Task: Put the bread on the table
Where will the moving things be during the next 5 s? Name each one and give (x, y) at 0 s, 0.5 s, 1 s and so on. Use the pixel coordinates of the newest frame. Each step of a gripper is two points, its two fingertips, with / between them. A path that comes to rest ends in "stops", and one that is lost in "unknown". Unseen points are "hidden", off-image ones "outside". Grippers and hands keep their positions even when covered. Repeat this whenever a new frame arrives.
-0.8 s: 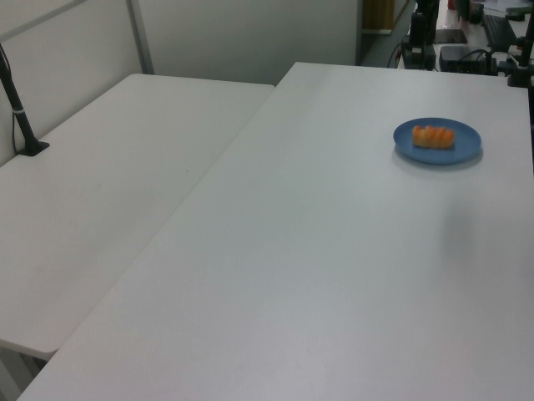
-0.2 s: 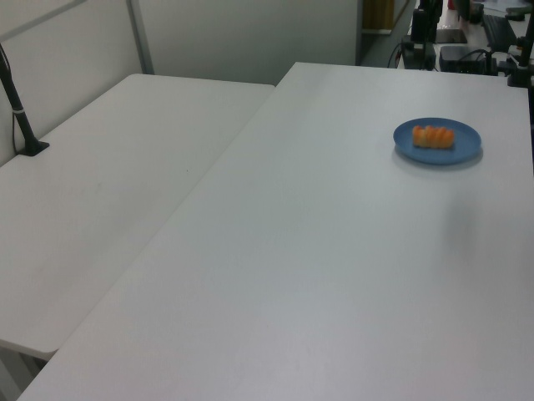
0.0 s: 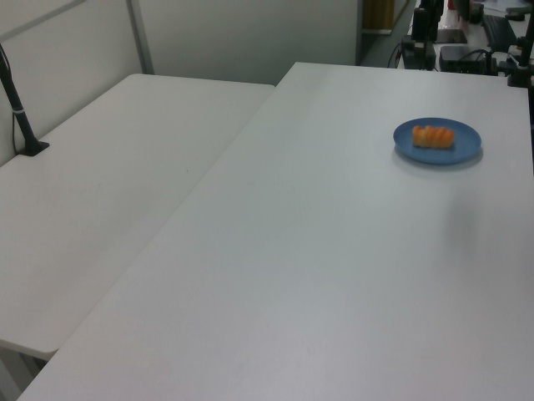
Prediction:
golden bread loaf: (433, 137) (433, 137) (433, 137) (433, 137) (433, 137) (433, 137) (433, 136) (433, 132) (437, 116) (439, 99) (436, 103)
gripper: (431, 42)/(420, 59) (444, 31)/(437, 47) (445, 42)/(439, 57) (442, 76)/(437, 92) (440, 103)/(438, 119) (438, 123)/(437, 140) (439, 132)/(438, 144) (438, 133)/(437, 140) (442, 120)/(442, 124) (445, 99)/(445, 103) (445, 96)/(444, 100)

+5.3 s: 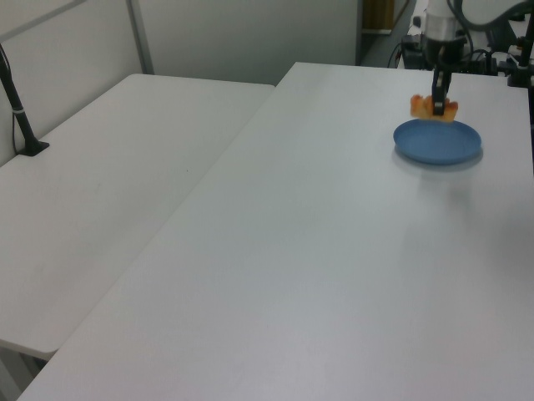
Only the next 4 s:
golden bread loaf: (434, 109) (427, 156) (425, 208) (426, 245) (426, 256) stops
gripper: (440, 110)/(439, 114) (434, 155)/(434, 161) (429, 208)/(430, 216) (431, 248)/(431, 258) (432, 247)/(432, 269) (430, 234)/(429, 265) (401, 166)/(394, 192) (405, 86)/(397, 105) (421, 53)/(409, 69)

